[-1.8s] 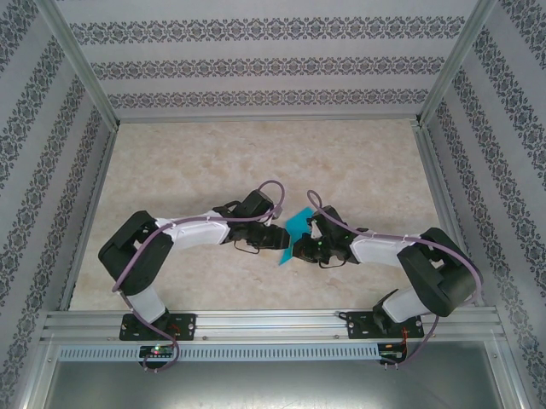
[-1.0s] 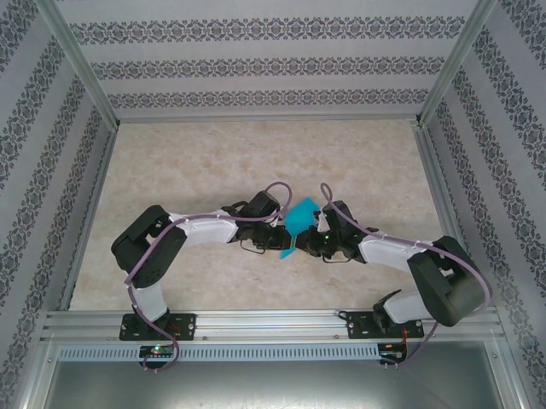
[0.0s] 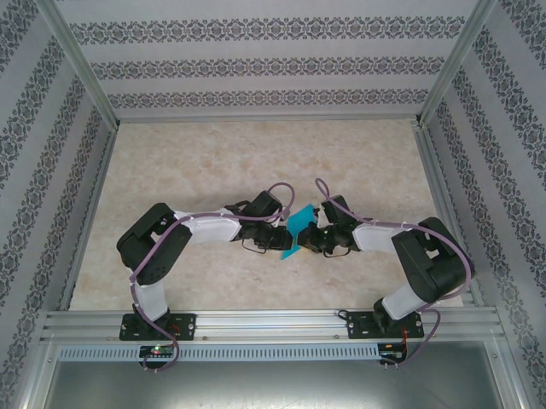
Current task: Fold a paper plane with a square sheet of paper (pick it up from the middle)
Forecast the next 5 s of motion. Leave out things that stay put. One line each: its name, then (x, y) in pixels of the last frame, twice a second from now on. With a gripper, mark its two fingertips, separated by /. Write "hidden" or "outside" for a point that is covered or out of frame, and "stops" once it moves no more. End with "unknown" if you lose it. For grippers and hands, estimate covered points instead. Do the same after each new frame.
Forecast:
robot's left gripper: (286, 247)/(291, 247) (283, 249)/(288, 249) (284, 248)/(287, 248) (284, 250)/(287, 251) (285, 251)/(287, 252) (285, 251)/(288, 253) (288, 253)/(290, 255) (287, 253)/(289, 255) (287, 253)/(289, 255) (292, 255)/(294, 257) (293, 256)/(295, 258)

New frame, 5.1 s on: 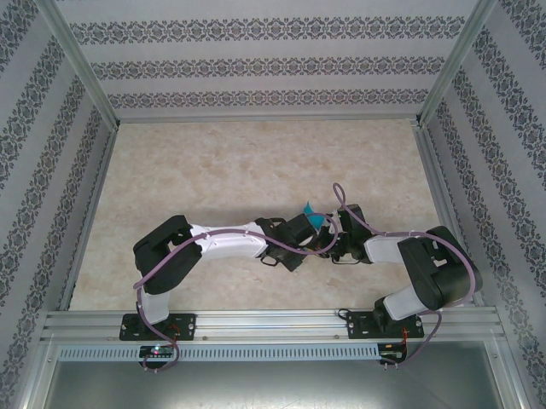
robot's left gripper: (294, 256)/(296, 258) (295, 256)/(300, 260) (291, 243)/(302, 250) (280, 247)/(289, 249) (285, 241)/(290, 241) (284, 242)/(294, 241) (286, 238)/(292, 237) (294, 234)/(296, 234) (300, 234)/(302, 234) stops

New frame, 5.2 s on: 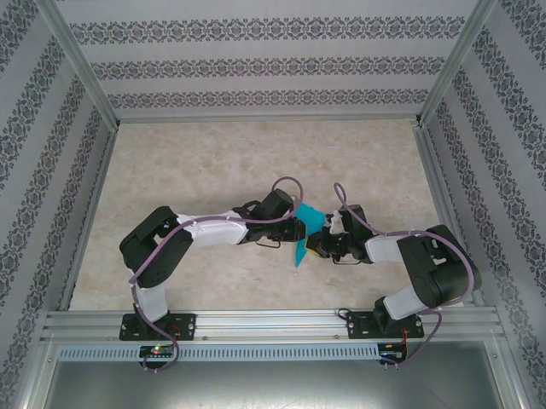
robot's left gripper: (297, 233)/(304, 234) (296, 235)/(301, 235) (292, 239)/(294, 240) (297, 238)/(299, 239) (297, 238)/(298, 239) (297, 238)/(301, 240) (297, 235)/(302, 237) (300, 237)/(300, 237) (307, 239)/(308, 239) (308, 238)/(308, 238) (301, 238)/(302, 238)

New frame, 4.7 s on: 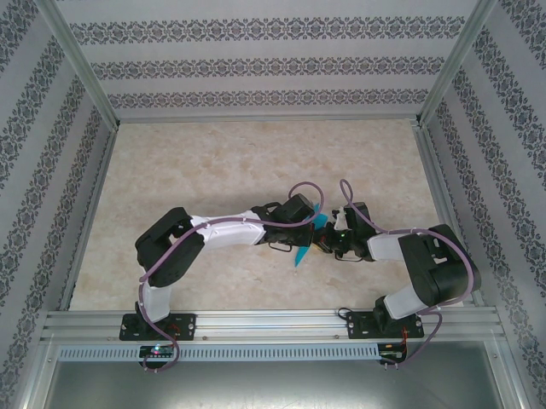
teal folded paper: (311, 231) (313, 229) (316, 229) (319, 230) (321, 229) stops
robot's left gripper: (308, 238)/(308, 238) (304, 236)/(304, 236) (305, 237)/(305, 237) (305, 237)/(305, 237) (306, 236)/(306, 236) (312, 237)/(313, 237) (318, 237)/(319, 237) (319, 239)/(319, 239) stops
robot's right gripper: (309, 241)/(309, 241) (311, 243)/(311, 243) (312, 240)/(312, 240) (320, 244)/(320, 244) (324, 245)/(325, 246) (323, 245)/(323, 245) (322, 244)/(322, 244) (321, 244)/(321, 244) (323, 242)/(323, 242) (326, 232)/(329, 235) (324, 229)/(328, 234)

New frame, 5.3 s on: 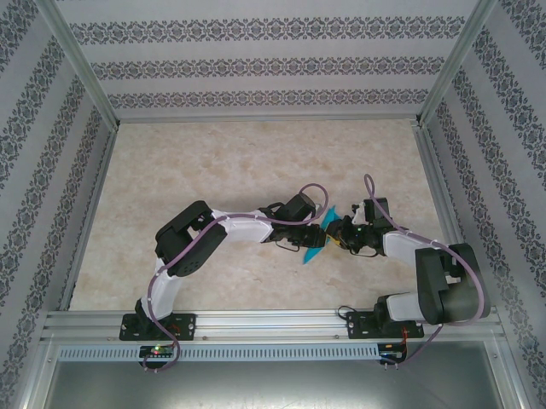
teal folded paper: (324, 232) (325, 232) (325, 233) (326, 232) (328, 232) (328, 232) (329, 231) (329, 230) (331, 231) (333, 235) (334, 239)
robot's left gripper: (318, 242)/(324, 243) (319, 240)/(325, 241) (312, 242)/(319, 244) (308, 252)/(314, 255) (304, 256)/(309, 259) (300, 253)/(307, 258) (299, 252)/(307, 258) (298, 255)/(303, 260) stops
robot's right gripper: (325, 232)/(328, 236) (328, 237)/(328, 237) (329, 239)/(329, 239) (329, 238)/(329, 238) (330, 238)/(330, 238) (330, 239)/(330, 239) (330, 239)/(330, 239) (330, 238)/(330, 238) (331, 236)/(331, 236) (333, 240)/(333, 240) (337, 242)/(337, 242)

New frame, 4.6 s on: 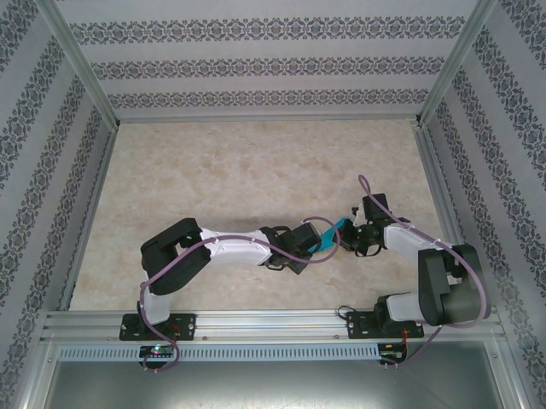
teal folded paper: (334, 236) (335, 240) (336, 244) (336, 248) (336, 250) stops
robot's left gripper: (298, 255)/(300, 257) (298, 255)/(300, 257) (298, 255)/(300, 257) (298, 255)/(300, 257) (298, 255)/(300, 257) (297, 255)/(300, 258) (304, 250)/(308, 253) (320, 252)/(321, 252) (324, 257)/(324, 258) (322, 255)/(323, 255) (320, 254)/(321, 255)
robot's right gripper: (334, 241)/(334, 241) (338, 244)/(338, 244) (340, 246)/(340, 246) (340, 251)/(340, 251) (340, 252)/(340, 252) (346, 254)/(346, 254) stops

